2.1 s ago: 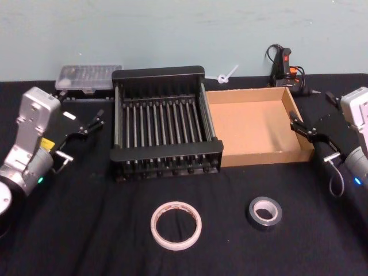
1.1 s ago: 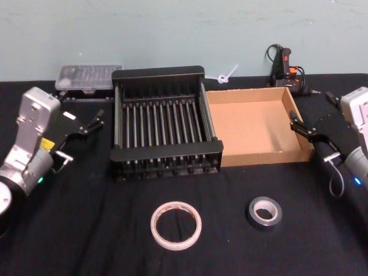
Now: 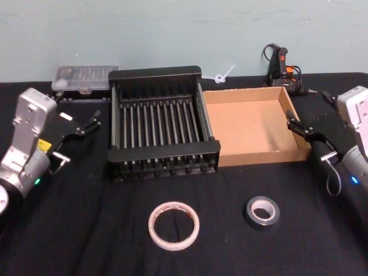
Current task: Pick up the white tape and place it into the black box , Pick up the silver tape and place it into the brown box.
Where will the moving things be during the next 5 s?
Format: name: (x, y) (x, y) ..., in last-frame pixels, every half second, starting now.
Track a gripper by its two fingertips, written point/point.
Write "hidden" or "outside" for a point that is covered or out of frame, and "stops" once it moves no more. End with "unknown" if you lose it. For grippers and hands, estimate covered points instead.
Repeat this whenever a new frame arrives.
robot's right gripper: (292, 111)/(325, 95) (291, 111)/(325, 95) (285, 120)/(318, 103) (276, 142)/(308, 124) (271, 169)/(301, 149) (271, 187)/(299, 167) (266, 205)/(292, 184) (264, 207)/(289, 186) (262, 206)/(287, 185) (263, 205)/(286, 186) (269, 200)/(281, 190)

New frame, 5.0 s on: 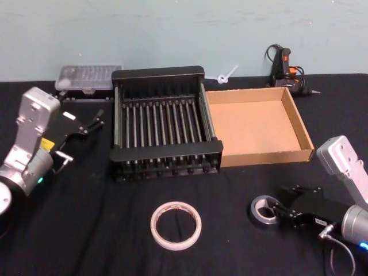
silver tape roll: (266, 212) (270, 209) (269, 189) (268, 162) (264, 124) (260, 114) (255, 111) (252, 114) (252, 122) stops
robot's right gripper: (269, 200)/(281, 190) (275, 197)/(278, 194) (274, 185)/(277, 182) (279, 146)/(282, 143) (275, 110)/(279, 107) (269, 90)/(273, 88) (264, 97)/(268, 95) (262, 99)/(267, 96) (255, 101)/(272, 93) (250, 104)/(278, 91) (250, 104)/(278, 91)

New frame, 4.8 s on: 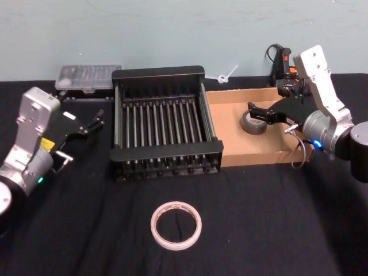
robot's right gripper: (250, 104)/(278, 91) (255, 107)/(283, 91) (264, 123)/(293, 103) (262, 160)/(288, 138) (230, 192)/(250, 165) (198, 203)/(213, 172) (178, 206)/(191, 174) (172, 217)/(184, 184) (174, 221)/(185, 188) (171, 219)/(183, 187) (170, 216)/(183, 185)

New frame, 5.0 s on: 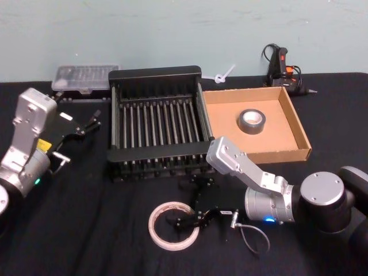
white tape roll: (175, 226) (175, 226) (175, 226) (175, 226) (177, 226) (178, 225) (177, 216) (179, 187) (178, 146) (176, 118) (170, 106)
robot's right gripper: (170, 216)/(183, 185) (171, 218)/(184, 187) (171, 218)/(184, 187) (173, 212)/(181, 192) (178, 204)/(180, 200) (178, 203)/(180, 200) (177, 192)/(179, 189) (181, 167)/(182, 163) (183, 124)/(185, 121) (184, 99)/(187, 96) (182, 88)/(185, 86)

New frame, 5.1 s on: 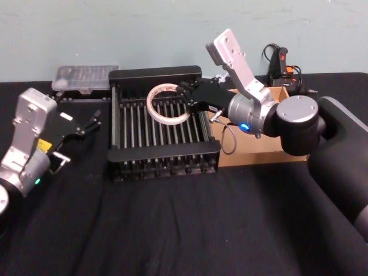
white tape roll: (168, 104) (165, 108) (169, 125) (170, 129) stops
robot's right gripper: (181, 88)/(184, 86) (178, 92)/(180, 89) (174, 93)/(182, 86) (168, 97)/(187, 82) (166, 99)/(190, 80) (168, 97)/(192, 77) (188, 92)/(214, 72) (219, 100)/(246, 82) (239, 108)/(268, 92) (257, 97)/(287, 83) (264, 97)/(295, 81)

